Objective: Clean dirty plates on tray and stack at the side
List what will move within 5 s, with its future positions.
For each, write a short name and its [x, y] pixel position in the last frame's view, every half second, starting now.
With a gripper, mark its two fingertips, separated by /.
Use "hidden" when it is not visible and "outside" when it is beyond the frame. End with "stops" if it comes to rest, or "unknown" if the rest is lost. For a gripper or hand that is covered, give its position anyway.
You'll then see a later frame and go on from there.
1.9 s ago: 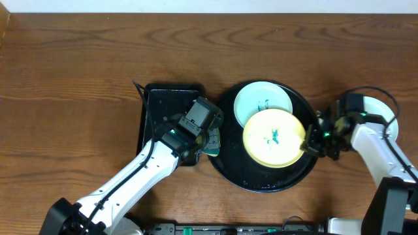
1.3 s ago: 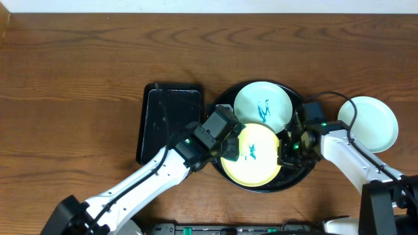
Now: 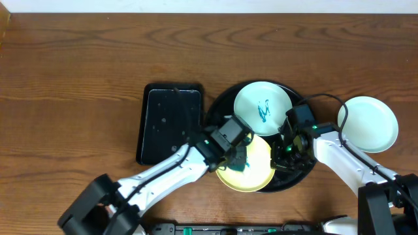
green and yellow sponge: [239, 157] [252, 164] [237, 154] [232, 150] [244, 158] [243, 155] [234, 145] [246, 154] [254, 159] [240, 152] [231, 143]
robot's left gripper: [236, 154]/[238, 153] [249, 161]/[252, 161] [229, 149]/[231, 148] [218, 145]/[219, 144] [241, 151]/[243, 151] [232, 155]/[234, 155] [234, 146]/[235, 146] [248, 155]/[250, 155] [251, 156]/[252, 156] [242, 156]/[244, 156] [228, 143]/[230, 142]

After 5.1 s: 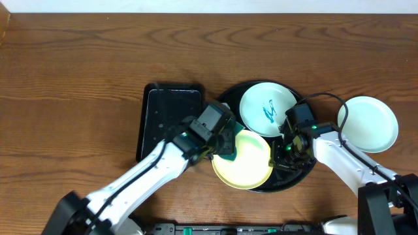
yellow plate: [242, 159] [240, 158] [238, 157] [238, 157] [237, 157] [237, 157] [237, 158] [240, 161] [255, 150] [275, 135] [283, 127]
green and yellow sponge: [230, 142] [205, 138] [179, 135] [173, 135] [170, 138] stops
robot's left gripper: [227, 141]/[230, 141] [186, 123]/[190, 123] [169, 127]/[174, 126] [164, 135]/[177, 132] [162, 136]/[178, 133] [162, 128]/[179, 125] [164, 128]/[176, 126] [159, 135]/[177, 132] stops
robot's right gripper: [270, 164]/[275, 166] [270, 164]/[274, 165] [264, 162]/[266, 162] [265, 162]/[266, 162] [265, 162]/[266, 162] [265, 162]/[266, 162] [265, 162]/[265, 162] [267, 164]/[267, 164] [290, 151]/[290, 151] [311, 136]/[311, 136] [315, 130]/[315, 130]

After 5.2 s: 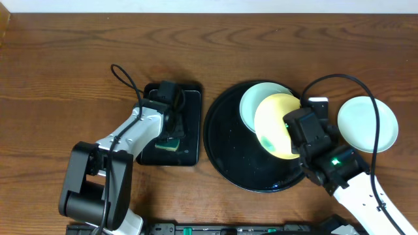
yellow plate: [282, 126] [270, 114] [258, 110] [255, 102] [262, 100] [298, 99] [346, 110] [366, 120] [369, 124] stops
pale blue plate: [269, 110] [269, 110] [269, 110] [269, 110] [269, 110] [269, 110] [269, 110] [269, 110] [269, 110] [269, 110] [262, 115]
robot's right gripper: [314, 126]/[314, 126] [296, 111]/[296, 111] [275, 107]/[275, 107] [277, 102]/[277, 102] [282, 102]/[282, 102] [326, 103]/[326, 103] [374, 130]/[374, 130] [393, 142]/[393, 143] [355, 118]/[364, 131] [298, 119]/[308, 123] [290, 122]/[291, 122]

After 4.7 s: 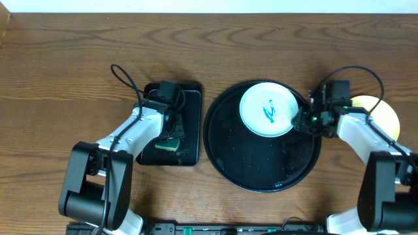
pale blue plate: [269, 110] [257, 119] [253, 121] stops
green and yellow sponge: [169, 138] [169, 138] [169, 138] [169, 138] [170, 136] [171, 128] [171, 120] [171, 114] stops
robot's left gripper: [159, 135]/[177, 132] [159, 135]/[177, 132] [166, 134]/[170, 133] [159, 135]/[176, 132] [167, 129]/[169, 129] [167, 128]/[169, 128] [166, 107]/[168, 107] stops
robot's right gripper: [292, 122]/[300, 124] [283, 123]/[283, 123] [280, 124]/[280, 124] stops

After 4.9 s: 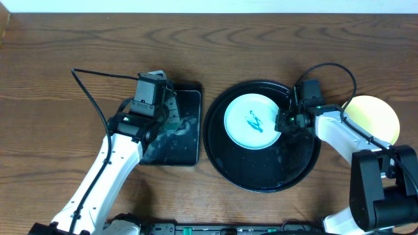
green and yellow sponge: [171, 114] [172, 122] [172, 128] [195, 117] [226, 113] [250, 117] [255, 103] [256, 102] [257, 104] [255, 106] [248, 114]
robot's left gripper: [165, 105]/[168, 105] [166, 109]/[168, 108] [167, 124]/[169, 124] [187, 113]/[189, 113] [230, 94]/[233, 94] [244, 111]/[256, 112] [240, 111]/[253, 112] [242, 98]/[255, 98] [247, 100]/[258, 100] [247, 104]/[255, 105] [243, 112]/[244, 112]

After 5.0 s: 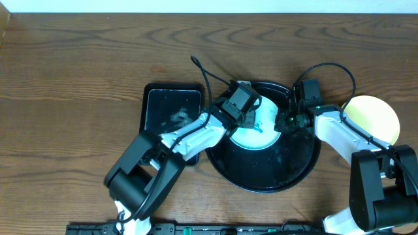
green and yellow sponge: [248, 114] [252, 123] [261, 129] [242, 116] [259, 127] [249, 126] [247, 125] [251, 124] [243, 123] [248, 126] [246, 122]
robot's left gripper: [243, 112]/[244, 112] [244, 121]/[245, 121] [258, 125]/[260, 125] [236, 115]/[238, 115] [262, 128]/[264, 129] [238, 111]/[240, 111] [243, 124]/[245, 124] [256, 121]/[257, 122] [233, 124]/[234, 124] [248, 127]/[249, 127] [243, 122]/[244, 122]

